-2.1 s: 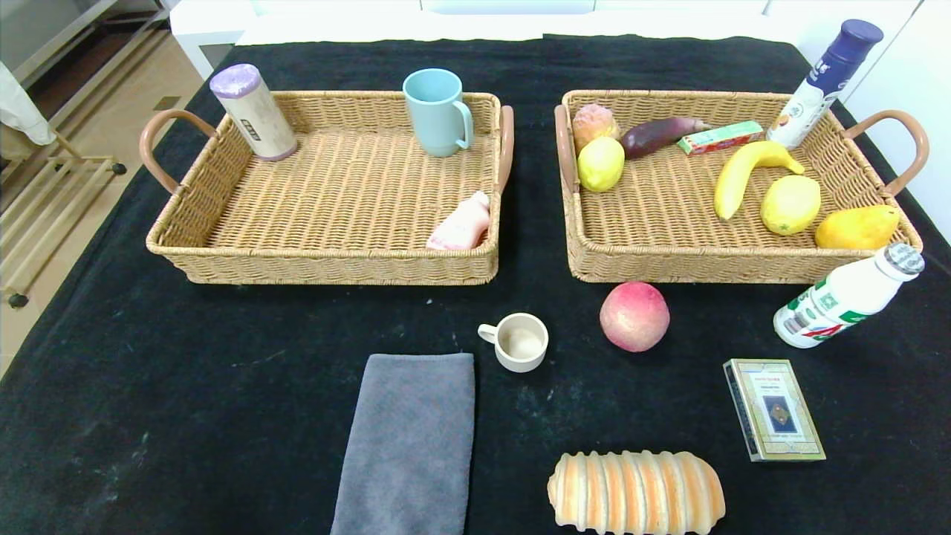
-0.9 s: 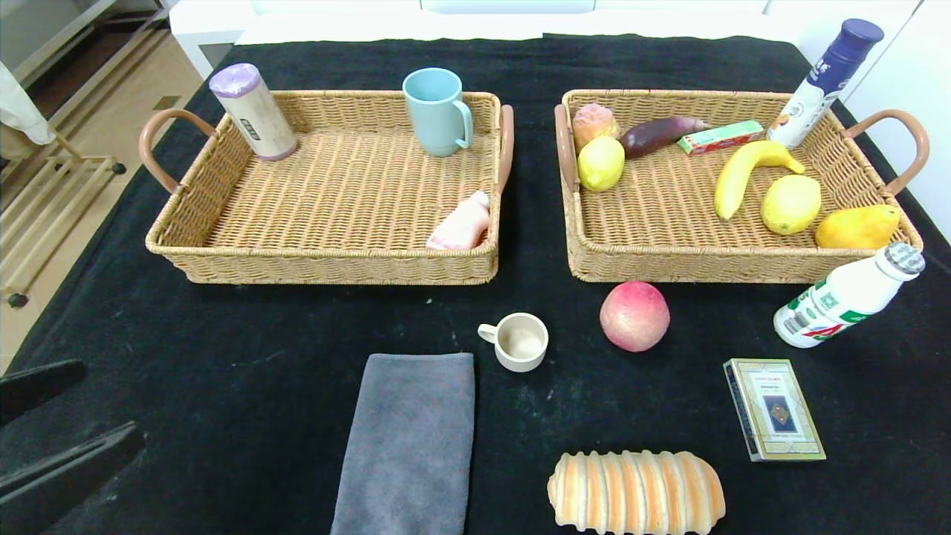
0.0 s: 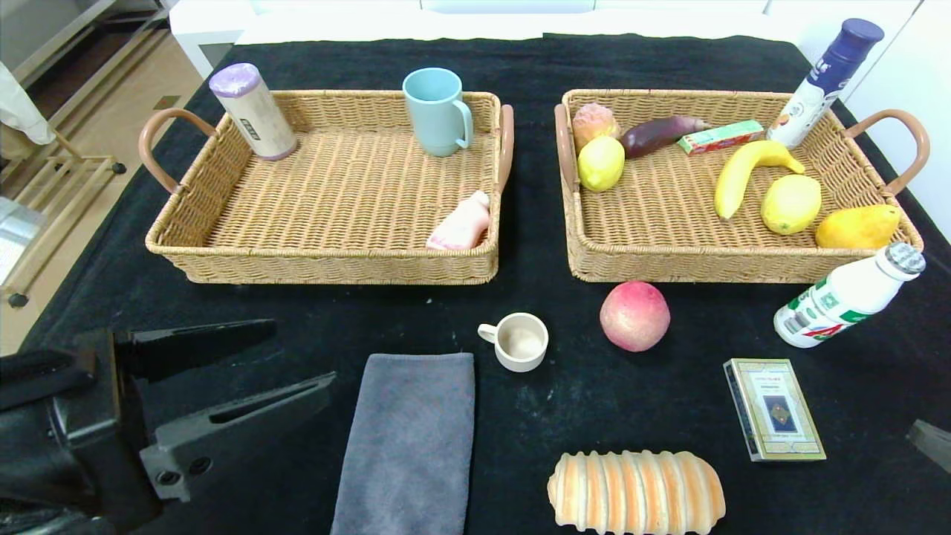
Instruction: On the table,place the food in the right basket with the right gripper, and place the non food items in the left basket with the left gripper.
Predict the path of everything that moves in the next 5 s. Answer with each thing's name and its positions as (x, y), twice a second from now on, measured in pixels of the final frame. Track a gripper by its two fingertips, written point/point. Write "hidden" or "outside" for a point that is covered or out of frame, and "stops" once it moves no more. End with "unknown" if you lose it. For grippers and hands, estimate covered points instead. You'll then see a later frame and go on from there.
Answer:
white drink bottle with green label: (844, 299) (844, 299) (844, 299) (844, 299) (844, 299) (845, 298) (846, 297) (848, 296) (856, 296) (886, 278) (865, 180)
robot's left gripper: (269, 328)/(323, 385) (286, 337)/(340, 394) (284, 337)/(339, 394) (278, 335)/(333, 393) (275, 333)/(329, 393) (273, 333)/(327, 394) (272, 332)/(326, 393) (270, 332)/(324, 393) (270, 331)/(323, 393) (261, 326)/(313, 391) (257, 322)/(310, 389)
robot's right gripper: (923, 428)/outside (930, 422)/outside (882, 378)/outside (831, 327)/(924, 333) (821, 290)/(912, 301) (814, 284)/(903, 296) (812, 287)/(886, 297) (825, 291)/(867, 297) (828, 290)/(871, 295) (861, 278)/(908, 282) (853, 183)/(899, 187)

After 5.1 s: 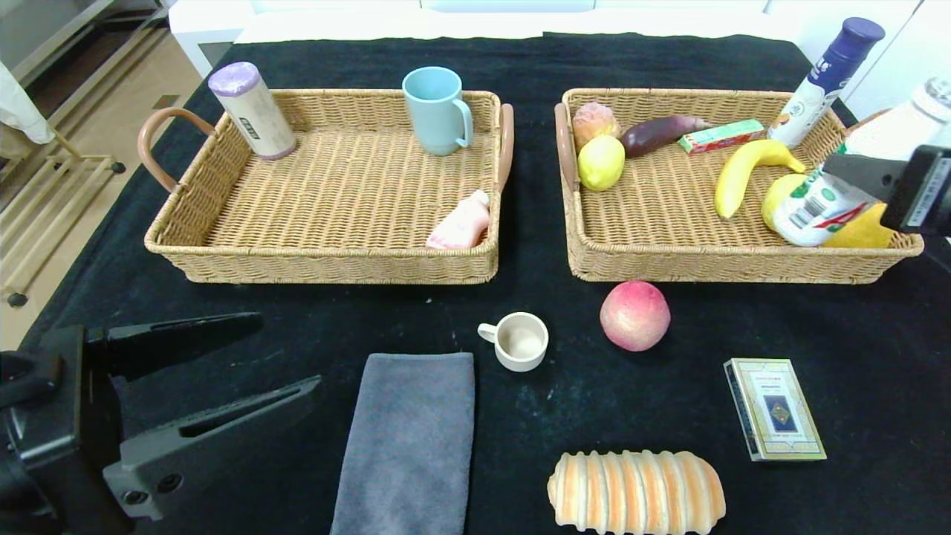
white drink bottle with green label: (862, 166) (765, 131) (710, 141) (691, 153) (683, 158) stops
robot's left gripper: (258, 323)/(310, 389) (254, 321)/(306, 390) (255, 324)/(308, 398) (255, 324)/(308, 399) (253, 325)/(306, 400) (249, 322)/(301, 399) (250, 323)/(303, 399) (247, 321)/(300, 398) (246, 321)/(299, 399) stops
robot's right gripper: (842, 172)/(887, 176) (746, 129)/(786, 133) (693, 135)/(730, 138) (672, 148)/(710, 150) (668, 141)/(728, 144) (674, 199)/(754, 195) (667, 257)/(761, 263) (620, 278)/(712, 293) (606, 286)/(692, 302) (604, 292)/(686, 307) (595, 299)/(677, 313)

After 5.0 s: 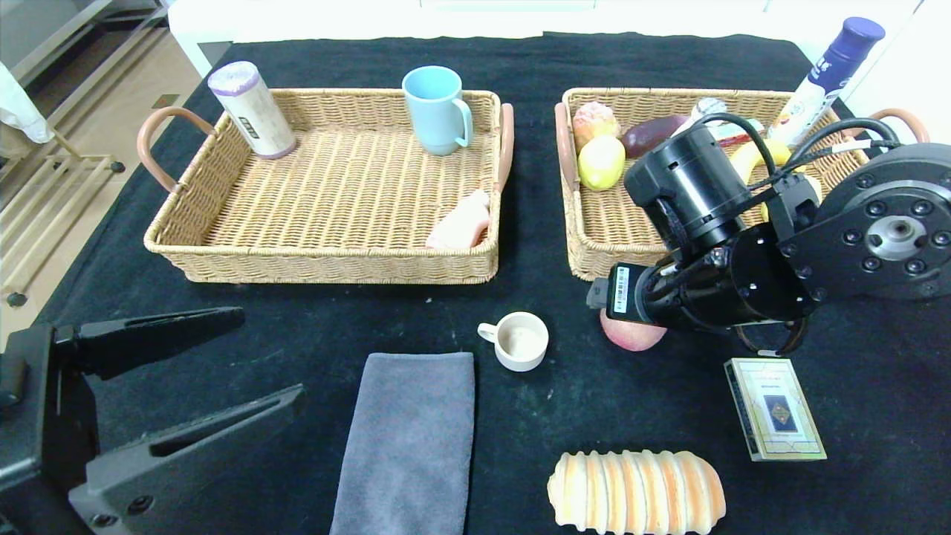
red peach: (635, 317) (636, 317) (638, 317) (658, 301) (704, 265) (748, 227) (759, 203) (767, 185) (759, 191) (723, 227) (712, 227)
robot's right gripper: (595, 299)/(677, 313) (608, 305)/(661, 314) (606, 307)/(660, 315) (617, 293)/(677, 298) (672, 244)/(736, 249) (727, 212)/(792, 215) (746, 182)/(808, 184) (735, 174)/(793, 177) (730, 180)/(787, 183) (719, 181)/(794, 185) (718, 187)/(805, 195)

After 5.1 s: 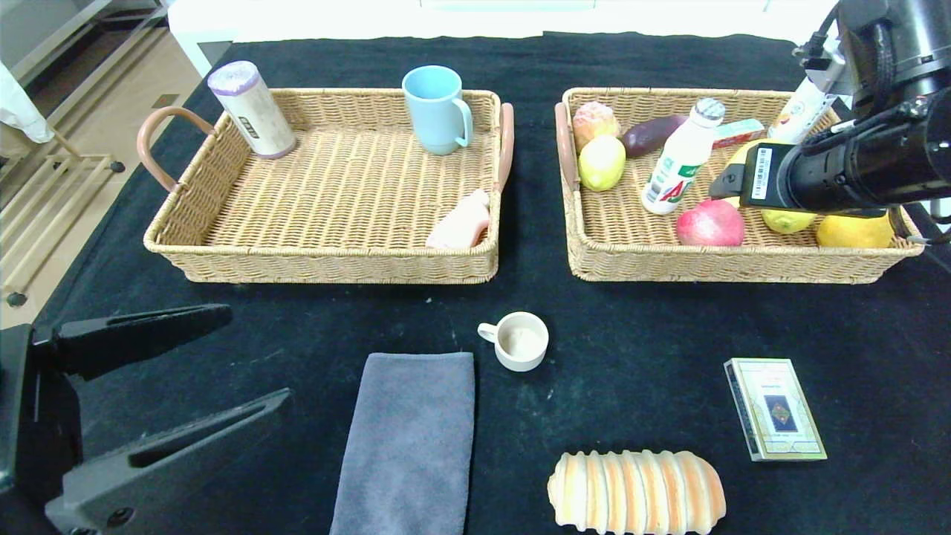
card box: (774, 409) (774, 409) (774, 409) (774, 409) (774, 409) (774, 409) (780, 402) (788, 393) (747, 365) (694, 334) (642, 302)
robot's left gripper: (228, 316)/(279, 403) (238, 329)/(292, 419) (245, 335)/(298, 425) stops
robot's right gripper: (719, 192)/(808, 201) (727, 262)/(829, 270) (737, 367)/(842, 366) (739, 389)/(836, 392) (732, 401)/(824, 401) (742, 402)/(803, 402) (745, 404)/(800, 404) (751, 390)/(806, 388) (743, 356)/(799, 350) (681, 333)/(735, 324) (607, 297)/(661, 288)

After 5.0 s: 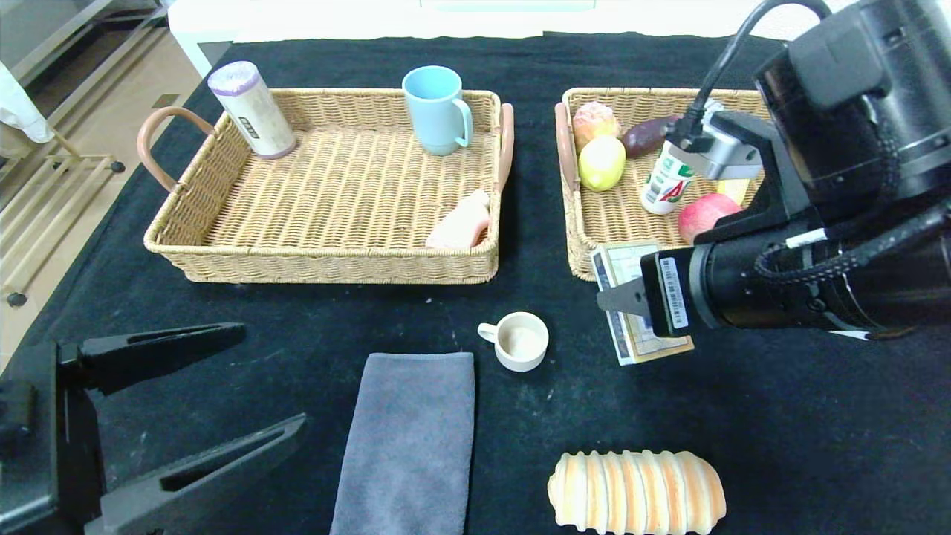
card box: (642, 302) (540, 243) (484, 205) (435, 172) (431, 180) (431, 182) (417, 197) (409, 205) stops
robot's left gripper: (242, 334)/(295, 427) (234, 327)/(287, 421) (219, 316)/(273, 410) (213, 314)/(267, 410) (217, 318)/(269, 416) (223, 324)/(274, 427) (223, 326)/(273, 430) (220, 325)/(270, 431) (224, 329)/(274, 435) (233, 337)/(283, 444) (234, 337)/(285, 443)
robot's right gripper: (607, 297)/(661, 288) (503, 236)/(560, 229) (437, 191)/(495, 187) (404, 167)/(461, 164) (398, 176)/(453, 170) (401, 178)/(457, 171) (392, 182)/(468, 173) (406, 189)/(492, 175) (455, 212)/(547, 190) (497, 262)/(590, 241) (526, 313)/(617, 295)

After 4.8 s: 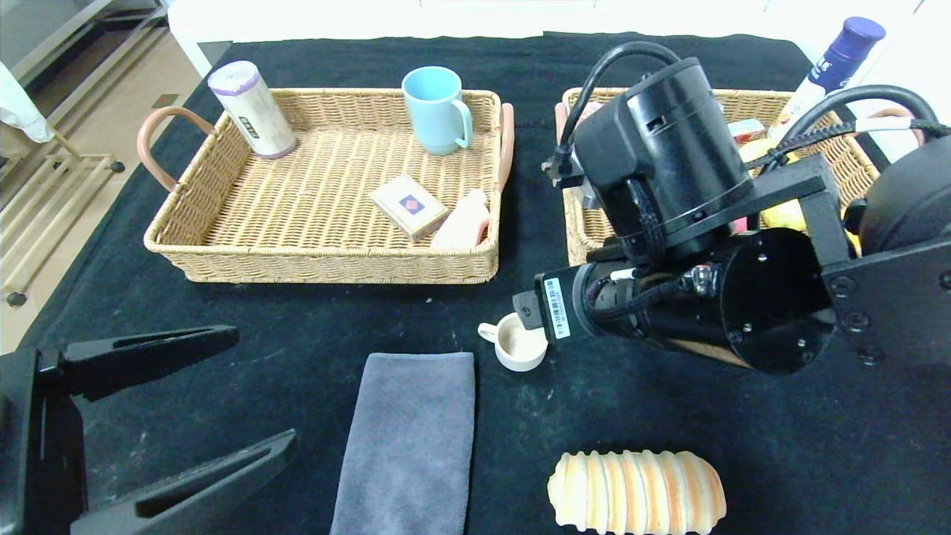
small cream cup: (517, 342) (517, 342) (517, 342) (522, 338) (535, 325) (534, 324) (525, 308) (478, 231) (434, 196) (428, 202) (428, 201)
robot's left gripper: (234, 337)/(284, 443) (233, 336)/(284, 443) (232, 336)/(283, 443) (228, 334)/(279, 443) (228, 337)/(278, 447) (228, 338)/(278, 451) (228, 339)/(279, 451) (224, 337)/(274, 450) (212, 329)/(262, 444) stops
robot's right gripper: (522, 301)/(614, 281) (526, 317)/(613, 301) (524, 326)/(607, 309) (535, 328)/(589, 316) (558, 324)/(563, 323) (556, 328)/(562, 326) (546, 304)/(553, 302) (499, 224)/(506, 224) (454, 196)/(461, 196) stops

